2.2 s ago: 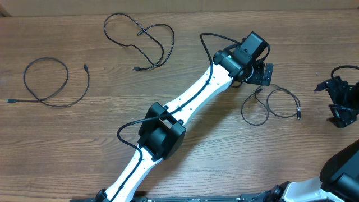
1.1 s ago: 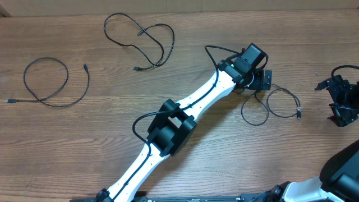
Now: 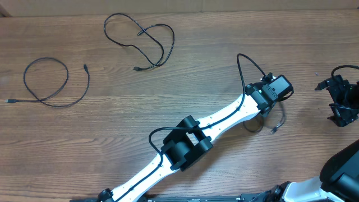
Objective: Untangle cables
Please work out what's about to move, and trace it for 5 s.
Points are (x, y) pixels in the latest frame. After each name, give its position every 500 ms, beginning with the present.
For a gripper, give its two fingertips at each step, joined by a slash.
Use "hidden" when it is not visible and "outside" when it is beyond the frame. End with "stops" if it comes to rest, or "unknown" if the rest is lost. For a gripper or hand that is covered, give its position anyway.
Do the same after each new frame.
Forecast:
thin black double-looped cable: (265, 115) (214, 95) (158, 83) (126, 103) (105, 123) (68, 138) (40, 143) (33, 138) (33, 136) hidden hidden
robot's left gripper: (253, 101)/(254, 101) (198, 68)/(198, 68) (134, 63)/(134, 63) (100, 103)/(100, 103) (89, 126)/(89, 126) (49, 159)/(49, 158) (20, 161)/(20, 160) (13, 152)/(13, 152) (21, 167)/(28, 140) (10, 112)/(20, 82) (49, 95)/(74, 73)

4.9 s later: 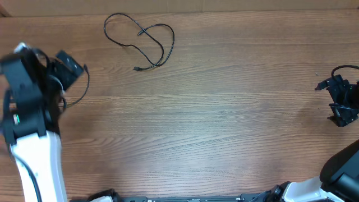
robot's left gripper: (48, 85)/(71, 62) (67, 118)/(95, 103) (80, 138)/(107, 123) (91, 131)/(119, 126) (90, 120)/(117, 114) (89, 121)/(119, 117) stops
robot's right gripper: (317, 90)/(330, 117) (317, 91)/(330, 117) (317, 90)/(330, 117) (317, 90)/(330, 117) (317, 90)/(330, 117) (317, 90)/(330, 117) (317, 90)/(330, 117) (317, 90)/(330, 117) (317, 90)/(330, 117) (298, 84)/(314, 107) (262, 70)/(285, 87)

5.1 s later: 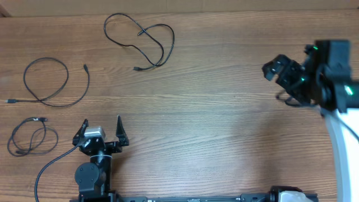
robot's right gripper: (266, 69)/(290, 86) (290, 98)/(322, 109) (280, 109)/(309, 113) (266, 110)/(292, 111) (263, 111)/(288, 113) (258, 113)/(285, 112) (257, 114)/(288, 111) (257, 114)/(288, 111) (263, 113)/(294, 111) stops

